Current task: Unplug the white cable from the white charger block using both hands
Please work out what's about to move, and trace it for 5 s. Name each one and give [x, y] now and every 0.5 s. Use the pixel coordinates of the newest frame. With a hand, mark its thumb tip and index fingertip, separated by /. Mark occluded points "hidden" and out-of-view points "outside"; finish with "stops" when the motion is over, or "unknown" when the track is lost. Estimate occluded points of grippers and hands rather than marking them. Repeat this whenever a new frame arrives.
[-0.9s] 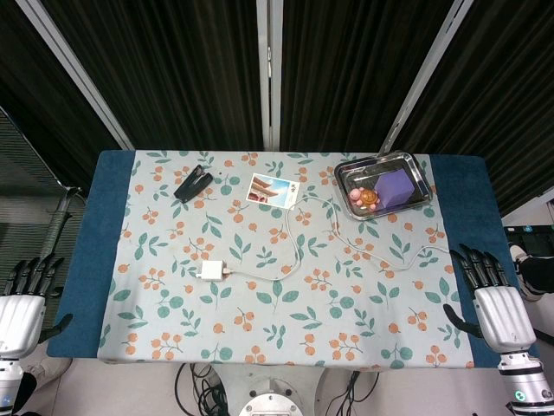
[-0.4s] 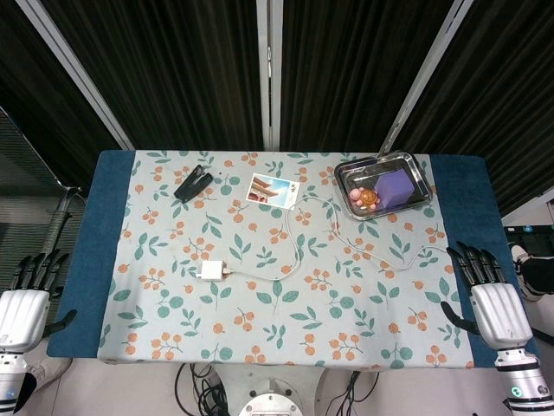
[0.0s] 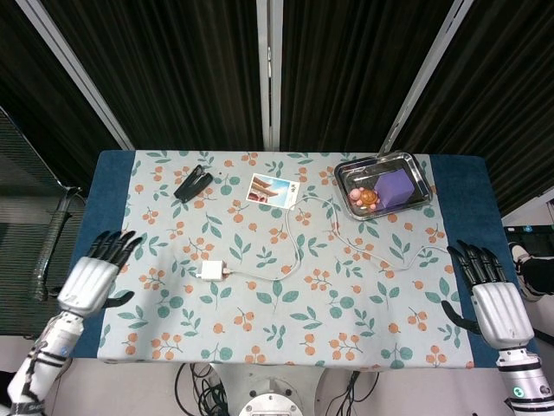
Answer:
white charger block: [212, 270] [212, 270] [211, 269] [211, 268] [216, 267] [233, 268] [249, 258] [258, 256] [262, 256] [265, 256] [267, 257]
white cable: [333, 240] [333, 240] [333, 241] [332, 241] [335, 240] [341, 239] [344, 236] [347, 236] stops
left robot hand: [132, 293]/[141, 238] [205, 289]/[225, 240] [210, 281]/[229, 235] [207, 280]/[220, 248] [214, 278]/[222, 254] [232, 280]/[237, 257] [248, 271]/[252, 247] [258, 269]/[261, 244] [263, 269]/[265, 244] [266, 270]/[268, 245] [267, 271]/[270, 246]
right robot hand: [443, 302]/[448, 247] [449, 304]/[456, 249] [452, 306]/[461, 251] [452, 306]/[461, 251] [446, 302]/[452, 247] [415, 295]/[411, 239] [345, 286]/[335, 244] [309, 268]/[304, 244] [296, 264]/[292, 246] [289, 263]/[285, 249] [286, 263]/[283, 254]

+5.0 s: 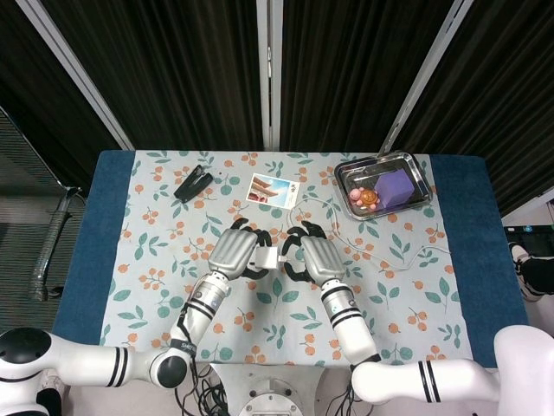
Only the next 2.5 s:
white charger block: [267, 257] [267, 257] [257, 253] [241, 254] [231, 254] [232, 252]
white cable: [350, 237] [350, 237] [351, 237] [349, 244] stops
left robot hand: [267, 271]/[270, 246] [267, 270]/[270, 246] [258, 266]/[260, 242] [241, 267]/[243, 243] [213, 258]/[213, 227] [186, 244]/[182, 202]
right robot hand: [286, 263]/[283, 254] [286, 262]/[283, 253] [296, 261]/[293, 252] [307, 283]/[302, 246] [334, 285]/[332, 230] [365, 270]/[369, 211]

